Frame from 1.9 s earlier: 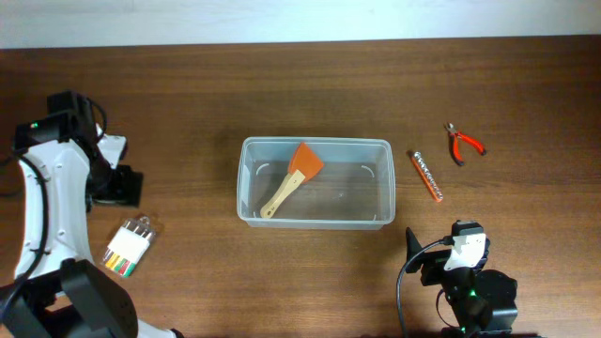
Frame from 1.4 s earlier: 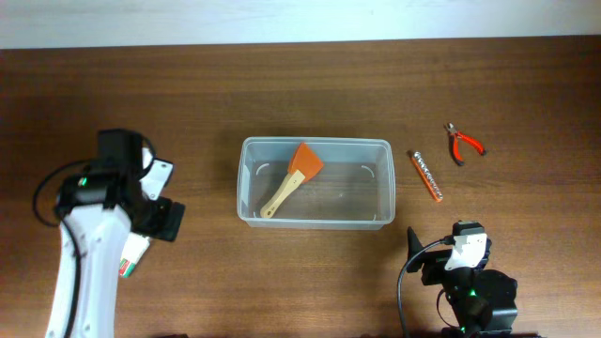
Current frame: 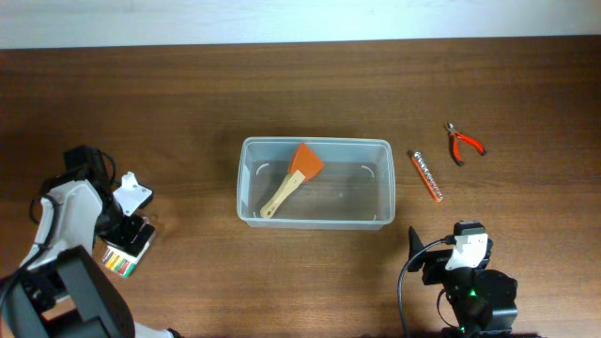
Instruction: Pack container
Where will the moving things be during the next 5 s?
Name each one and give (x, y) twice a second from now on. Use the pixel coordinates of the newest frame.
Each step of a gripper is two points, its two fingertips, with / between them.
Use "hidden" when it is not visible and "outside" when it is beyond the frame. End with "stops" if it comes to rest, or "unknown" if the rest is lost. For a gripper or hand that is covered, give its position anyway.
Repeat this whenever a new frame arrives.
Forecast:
clear pack of coloured bits: (129, 246) (128, 247) (130, 248) (133, 249) (134, 244) (134, 241) (130, 221) (162, 191) (219, 159) (273, 141) (287, 164)
robot's left gripper: (99, 229)/(139, 247) (108, 232)/(145, 250) (115, 237)/(148, 251) (120, 238)/(148, 249) (123, 233)/(151, 243) (123, 229)/(152, 240) (120, 215)/(150, 222) (112, 182)/(144, 187) (164, 106)/(197, 120) (275, 119)/(298, 145) (285, 156)/(304, 176)

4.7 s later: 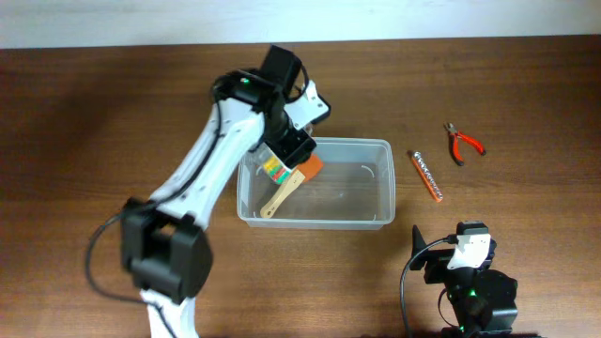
clear pack of coloured bits: (287, 154) (287, 171) (279, 175) stops
robot's left gripper: (285, 136)/(306, 159) (284, 157)/(304, 176) (274, 155)/(301, 182) (261, 140)/(290, 169) (160, 116)/(209, 131) (80, 151)/(130, 143) (98, 181)/(143, 169) stops
robot's right gripper: (415, 228)/(463, 224) (415, 228)/(463, 224) (415, 228)/(463, 224) (415, 228)/(463, 224) (414, 226)/(462, 220) (434, 215)/(489, 212) (444, 193)/(502, 189) (436, 180)/(482, 172) (423, 177)/(463, 166) (415, 177)/(453, 168) (411, 182)/(447, 173)

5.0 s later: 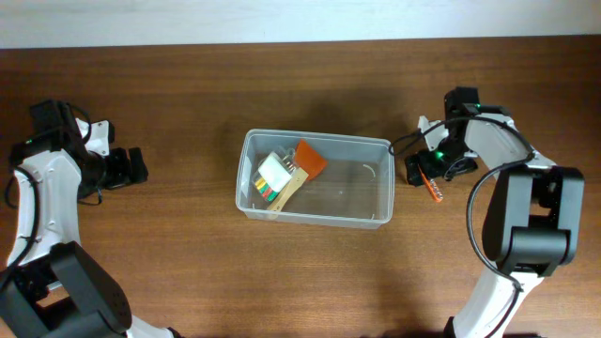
orange socket rail: (426, 176) (426, 176) (428, 176) (435, 176) (434, 176) (434, 176) (422, 146) (386, 125) (334, 168) (332, 199) (333, 204)
robot's right gripper: (411, 182)/(447, 173) (416, 180)/(445, 172) (425, 181)/(444, 176) (431, 180)/(440, 178) (435, 180)/(436, 179) (434, 180)/(436, 179) (437, 165)/(439, 164) (380, 128)/(382, 126) (329, 175)/(330, 173) (331, 193)/(335, 178) (351, 143)/(376, 102)

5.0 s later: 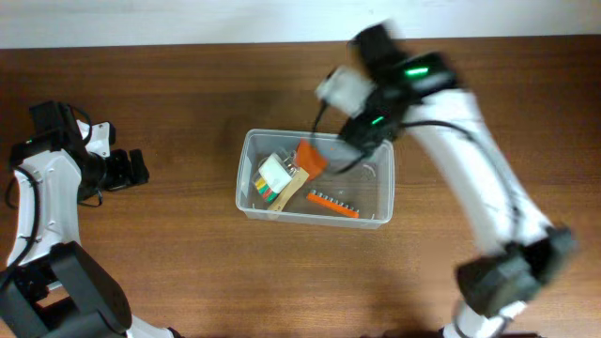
robot's right gripper: (351, 143)/(376, 102) (490, 112)/(539, 94) (452, 139)/(488, 128) (440, 145)/(474, 134) (436, 145)/(470, 136) (436, 141)/(469, 132) (433, 148)/(467, 141) (429, 150)/(463, 142) (434, 143)/(470, 139) (420, 149)/(458, 147) (418, 157)/(454, 155)

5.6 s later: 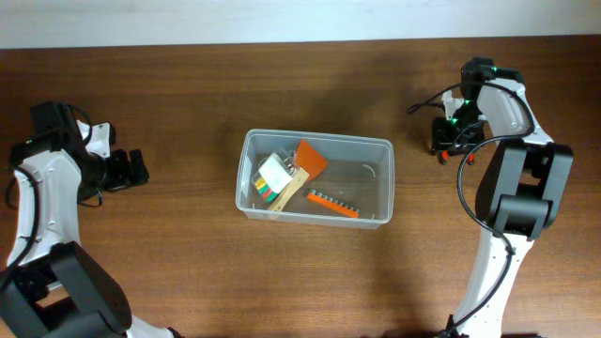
red-handled pliers: (456, 142) (458, 142) (460, 141) (439, 117) (334, 153) (320, 198) (315, 199) stops
robot's left gripper: (102, 185)/(146, 173) (102, 185)/(146, 173) (102, 185)/(146, 173) (102, 185)/(146, 173) (102, 185)/(146, 173) (102, 185)/(146, 173) (116, 168)/(162, 163) (172, 139)/(216, 154) (167, 139)/(214, 155) (154, 170)/(207, 186) (145, 182)/(201, 195)
robot's right gripper: (433, 153)/(449, 154) (443, 153)/(446, 153) (445, 155)/(446, 155) (427, 119)/(428, 118) (328, 163)/(328, 162) (334, 210)/(339, 200) (328, 152)/(341, 132) (419, 94)/(464, 80) (462, 99)/(513, 95) (453, 169)/(507, 164) (446, 215)/(499, 211)

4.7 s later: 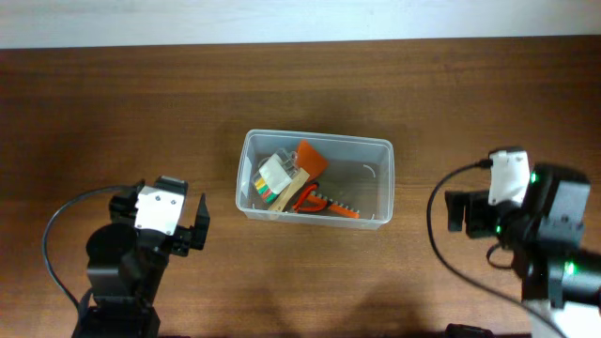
robot's left gripper: (147, 181)/(202, 195) (146, 185)/(201, 199) (146, 185)/(201, 199) (146, 185)/(201, 199) (146, 186)/(201, 199) (146, 186)/(201, 199) (146, 186)/(201, 199) (146, 186)/(201, 199) (146, 186)/(201, 199) (159, 217)/(212, 227) (129, 211)/(186, 206)
robot's right gripper: (447, 197)/(500, 192) (443, 225)/(496, 222) (443, 226)/(495, 222) (441, 226)/(497, 217) (439, 196)/(496, 189) (428, 205)/(481, 200) (438, 204)/(489, 208) stops

